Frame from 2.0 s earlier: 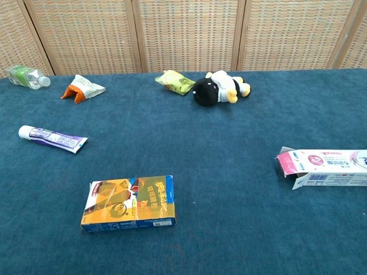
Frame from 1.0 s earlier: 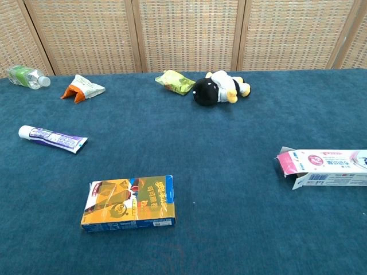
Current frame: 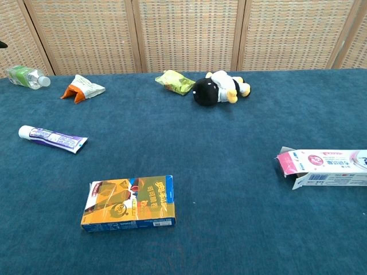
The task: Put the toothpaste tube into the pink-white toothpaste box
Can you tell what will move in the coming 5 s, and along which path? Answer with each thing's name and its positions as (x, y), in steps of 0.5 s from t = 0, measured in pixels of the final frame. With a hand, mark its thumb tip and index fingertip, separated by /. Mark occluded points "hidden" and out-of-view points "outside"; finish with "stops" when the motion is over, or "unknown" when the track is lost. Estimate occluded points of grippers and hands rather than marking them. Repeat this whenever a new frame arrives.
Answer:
purple toothpaste tube: (53, 139) (53, 139) (53, 139) (53, 139) (53, 139) (53, 139) (53, 140) (57, 128) (51, 104) (49, 91) (45, 87)
left robot hand: (0, 89)/(7, 46) (2, 118)/(25, 87) (12, 133)/(36, 107) (26, 141)/(44, 120) (30, 141)/(46, 122) (33, 145)/(45, 129) (38, 143)/(40, 131) (41, 129)/(40, 118) (33, 106)/(30, 93) (30, 94)/(26, 80) (26, 88)/(21, 73)
right robot hand: outside outside outside outside outside outside outside outside outside (366, 160)/(339, 99) (366, 176)/(335, 124)

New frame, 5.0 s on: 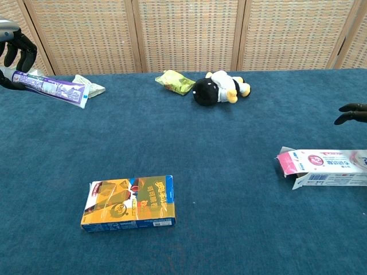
purple toothpaste tube: (45, 87) (46, 87) (45, 87) (51, 84) (72, 84) (98, 97) (109, 109) (116, 115) (127, 116) (137, 116) (140, 114)
pink-white toothpaste box: (339, 167) (339, 167) (339, 167) (333, 158) (301, 140) (271, 131) (258, 126) stops
left robot hand: (26, 88)/(21, 73) (28, 89)/(23, 74) (26, 88)/(22, 73) (33, 85)/(28, 70) (52, 84)/(48, 68) (75, 97)/(73, 78) (87, 108)/(84, 90) (95, 115)/(90, 97) (106, 116)/(100, 99) (116, 117)/(110, 100) (120, 115)/(113, 98)
right robot hand: (366, 176)/(335, 124) (354, 182)/(325, 135) (342, 185)/(322, 149) (332, 170)/(327, 141) (297, 153)/(293, 122) (266, 144)/(263, 113) (253, 140)/(250, 109) stops

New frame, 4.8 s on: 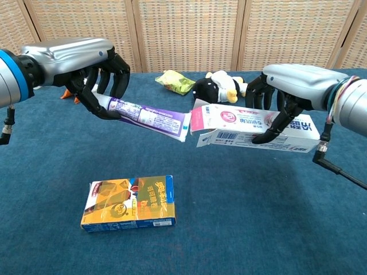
purple toothpaste tube: (142, 116) (139, 111) (135, 104) (120, 110) (125, 111) (135, 110) (143, 107) (152, 105) (142, 100) (133, 108) (121, 109)
pink-white toothpaste box: (256, 128) (254, 125) (249, 126) (246, 126) (244, 127) (241, 127) (237, 127) (228, 124) (224, 127) (221, 130) (217, 133)
left robot hand: (121, 117)/(114, 100) (119, 112)/(112, 95) (115, 106)/(108, 88) (100, 111)/(93, 93) (106, 112)/(99, 95) (116, 112)/(109, 94) (124, 111)/(116, 93) (133, 115)/(124, 97) (123, 108)/(114, 89) (115, 116)/(106, 96) (104, 113)/(96, 94)
right robot hand: (252, 142)/(249, 110) (249, 139)/(246, 107) (245, 140)/(242, 108) (241, 141)/(239, 108) (239, 142)/(236, 109) (237, 143)/(233, 110) (233, 144)/(229, 111) (228, 144)/(224, 109) (224, 147)/(221, 110) (221, 150)/(218, 113) (218, 154)/(214, 115)

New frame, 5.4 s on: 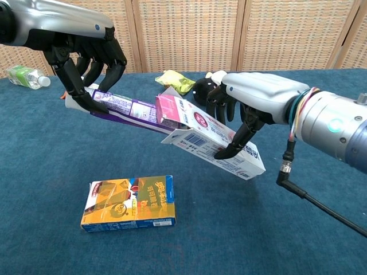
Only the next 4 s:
purple toothpaste tube: (122, 109) (129, 112) (149, 113) (162, 116) hidden hidden hidden hidden hidden
pink-white toothpaste box: (212, 136) (209, 137) (210, 134) (213, 125) (230, 112) (277, 104) (334, 134) (346, 165) (348, 178)
left robot hand: (109, 112)/(101, 92) (119, 111)/(97, 80) (143, 110)/(120, 80) (161, 110)/(140, 84) (162, 98)/(150, 84) (136, 83)/(145, 65) (62, 91)/(87, 53) (15, 111)/(43, 52) outside
right robot hand: (214, 157)/(211, 119) (212, 159)/(208, 120) (211, 154)/(207, 117) (212, 144)/(209, 107) (229, 127)/(228, 93) (276, 118)/(277, 85) (332, 147)/(330, 114) (349, 178)/(336, 140) (359, 180)/(337, 120)

